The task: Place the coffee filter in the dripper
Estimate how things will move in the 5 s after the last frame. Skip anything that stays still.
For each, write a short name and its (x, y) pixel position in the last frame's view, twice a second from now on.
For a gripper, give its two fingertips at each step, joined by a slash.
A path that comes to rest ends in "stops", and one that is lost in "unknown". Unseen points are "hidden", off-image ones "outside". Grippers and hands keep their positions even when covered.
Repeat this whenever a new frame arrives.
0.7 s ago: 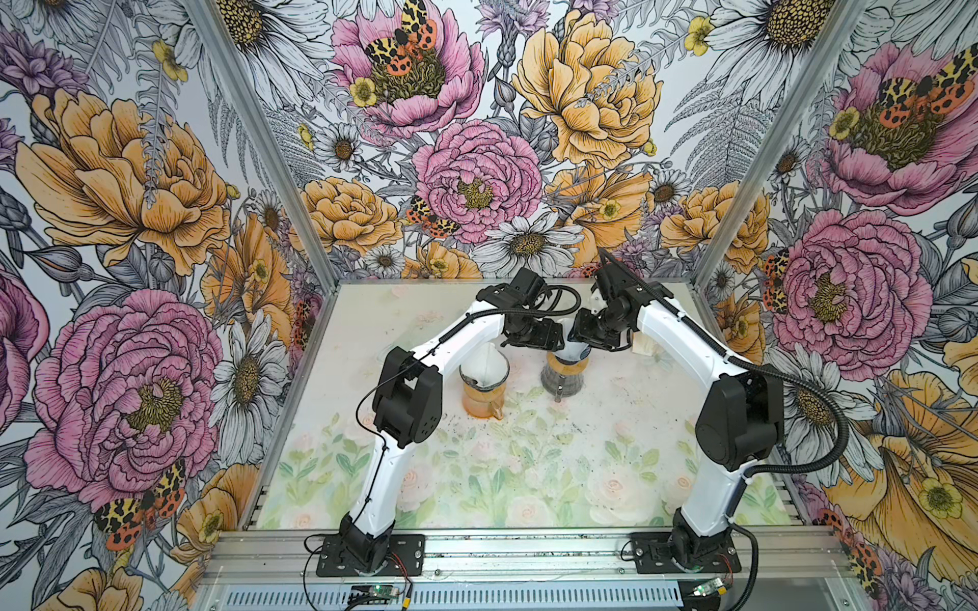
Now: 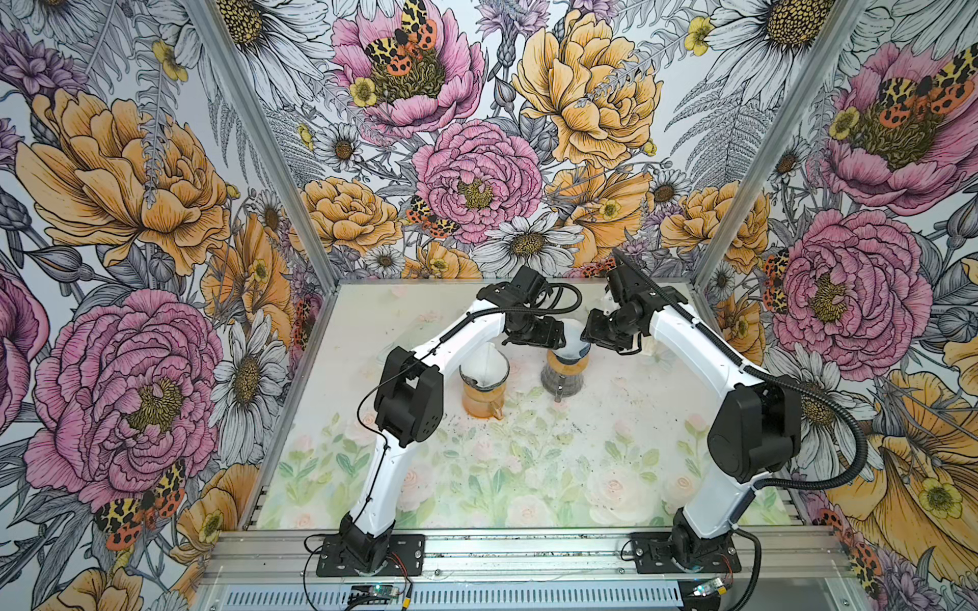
robot's left gripper: (538, 341)/(564, 344) (535, 337)/(562, 340) (534, 341)/(560, 343) (539, 325)/(567, 328) (528, 295)/(565, 302) (478, 307)/(521, 317) (390, 360)/(434, 355) (362, 366)/(406, 356) (354, 367)/(396, 356) (364, 362)/(404, 354) (357, 357)/(397, 349)
robot's right gripper: (582, 338)/(597, 342) (580, 340)/(595, 345) (579, 340)/(594, 345) (577, 332)/(592, 336) (603, 308)/(624, 312) (630, 324)/(665, 331) (653, 347)/(696, 363) (662, 359)/(702, 379) (652, 355)/(693, 369) (640, 356)/(681, 363) (631, 354)/(672, 356)

